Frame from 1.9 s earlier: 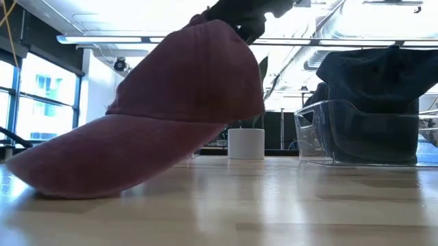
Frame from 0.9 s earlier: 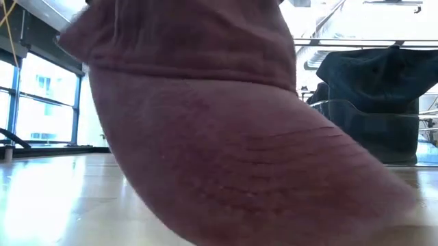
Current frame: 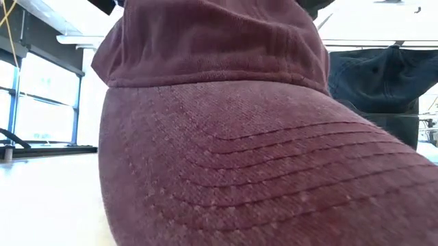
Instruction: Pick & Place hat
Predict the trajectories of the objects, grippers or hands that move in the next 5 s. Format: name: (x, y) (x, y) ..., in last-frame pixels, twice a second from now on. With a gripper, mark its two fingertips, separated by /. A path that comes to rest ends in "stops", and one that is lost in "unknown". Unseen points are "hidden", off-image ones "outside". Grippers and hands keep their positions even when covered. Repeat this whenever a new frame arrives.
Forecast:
maroon baseball cap: (246, 133) (198, 130) (202, 123) (193, 122) (183, 120) (185, 106) (179, 88) (149, 99) (142, 106) (170, 111) (197, 120)
robot's left gripper: outside outside outside outside outside outside outside (170, 20)/(151, 1) (206, 35)/(185, 16) (209, 48)/(148, 3) outside
robot's right gripper: (265, 19)/(239, 46) outside outside outside outside outside (217, 16)/(217, 16) (221, 44)/(220, 44) (234, 38)/(233, 39) outside (266, 23)/(264, 24)

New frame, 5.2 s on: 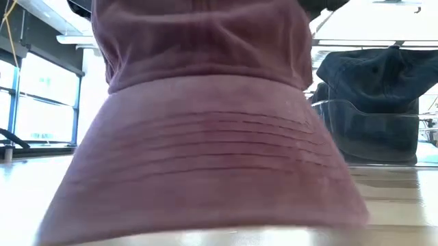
maroon baseball cap: (203, 123) (202, 101) (200, 79) (209, 94) (210, 108) (206, 110) (207, 107) (204, 87) (201, 67) (192, 54) (172, 52)
robot's left gripper: outside outside outside outside outside (223, 18)/outside outside outside outside outside (186, 5)/(186, 5)
robot's right gripper: (277, 6)/(272, 10) outside/(255, 15) outside outside outside outside outside outside outside outside outside

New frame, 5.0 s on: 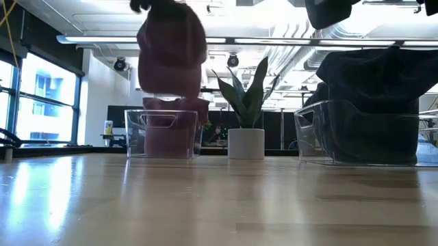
maroon baseball cap: (172, 52) (172, 66) (173, 80) (174, 94) (172, 106) (171, 114) (172, 115) (172, 116) stops
robot's left gripper: (186, 5)/(186, 5) (184, 43)/(184, 43) (183, 31)/(183, 31) (183, 50)/(183, 50) (179, 73)/(179, 73) (172, 78)/(173, 77) (178, 76)/(177, 72) (166, 60)/(165, 56) (166, 88)/(166, 88) (157, 73)/(157, 73) (139, 45)/(139, 45)

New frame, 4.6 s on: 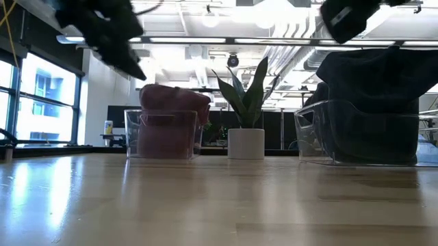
dark blue baseball cap: (376, 101) (376, 102) (376, 102) (376, 105) (376, 108) (376, 110) (376, 112) stops
robot's left gripper: (149, 71)/(149, 71) (139, 40)/(139, 40) stops
robot's right gripper: outside outside outside (391, 4)/(391, 4) (379, 30)/(379, 30) (376, 41)/(376, 41) (354, 59)/(354, 59) (353, 65)/(353, 65) (354, 64)/(354, 64) (349, 67)/(349, 67) (349, 63)/(349, 63)

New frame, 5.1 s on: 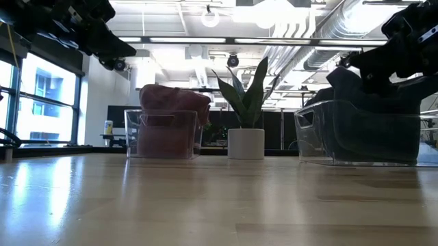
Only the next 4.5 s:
robot's left gripper: (137, 43)/(137, 43) (138, 42)/(138, 42) (121, 21)/(121, 21) (115, 32)/(115, 32) (116, 52)/(116, 52) (114, 56)/(114, 56) stops
robot's right gripper: (350, 62)/(350, 62) (357, 53)/(357, 53) stops

